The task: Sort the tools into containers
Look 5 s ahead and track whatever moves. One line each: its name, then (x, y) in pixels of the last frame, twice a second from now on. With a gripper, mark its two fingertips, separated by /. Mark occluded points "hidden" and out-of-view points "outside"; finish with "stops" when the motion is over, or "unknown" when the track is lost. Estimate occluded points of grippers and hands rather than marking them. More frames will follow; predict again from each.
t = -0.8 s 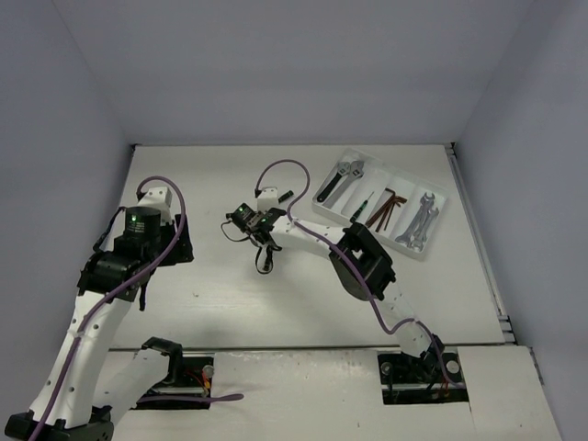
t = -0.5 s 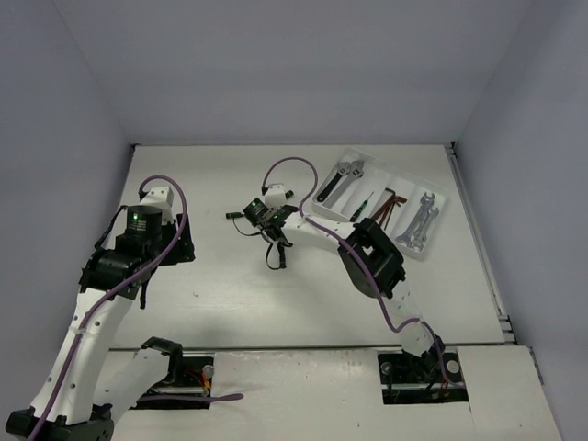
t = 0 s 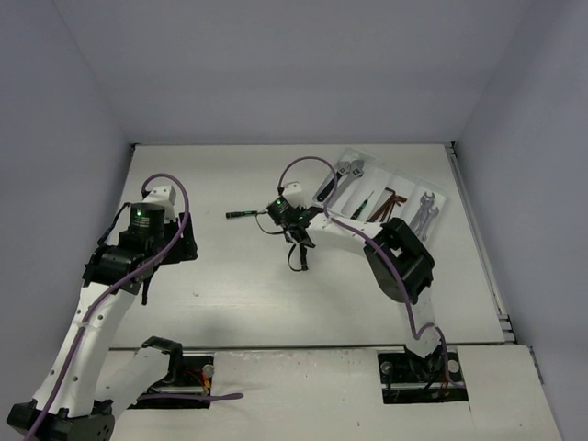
green and black precision screwdriver: (248, 213) (248, 213) (248, 213) (248, 213) (248, 213) (248, 217) (265, 243) (302, 224) (319, 219) (329, 226) (345, 221)
green and black precision screwdriver: (277, 201) (277, 201) (277, 201) (277, 201) (277, 201) (277, 202) hidden (229, 235) (227, 245) (229, 257) (234, 264)
robot's left gripper: (169, 249)/(194, 246) (173, 250)/(197, 247) (175, 254)/(199, 251) (188, 238)/(211, 240) (235, 203)/(248, 215) (241, 214)/(249, 223) (254, 247)/(256, 249) (295, 224)/(298, 226) (322, 221)/(325, 223) (330, 227)/(333, 228) (316, 226)/(330, 233)
robot's right gripper: (298, 233)/(301, 232) (344, 194)/(346, 194) (374, 171)/(376, 171) (365, 176)/(378, 179) (389, 195)/(405, 198) (387, 219)/(404, 221) (382, 220)/(399, 223) (346, 221)/(364, 225) (326, 213)/(343, 217) (325, 208)/(339, 211) (335, 206)/(338, 207)

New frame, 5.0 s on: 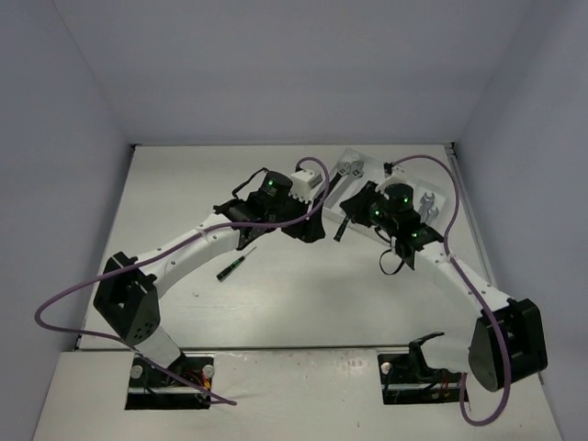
green and black precision screwdriver: (346, 220) (362, 198) (355, 200) (356, 201) (357, 200) hidden hidden hidden (356, 201) stops
green and black precision screwdriver: (234, 265) (240, 268) (243, 271) (243, 273) (252, 262) (295, 218) (313, 197) (334, 192) (361, 193) stops
robot's left gripper: (309, 226)/(324, 234) (239, 226)/(262, 236) (228, 247)/(250, 256) (240, 261)/(255, 267) (255, 254)/(259, 255) (299, 199)/(303, 199) (315, 194)/(318, 193) (266, 198)/(289, 198) (199, 236)/(229, 237) (181, 219)/(215, 220) (136, 224)/(176, 222)
robot's right gripper: (342, 203)/(345, 204) (365, 183)/(368, 185) (368, 176)/(382, 183) (387, 184)/(403, 191) (375, 197)/(395, 205) (319, 213)/(339, 210) (307, 217)/(313, 216) (326, 201)/(331, 201) (352, 192)/(363, 197) (363, 162)/(396, 172) (456, 205)/(503, 219)

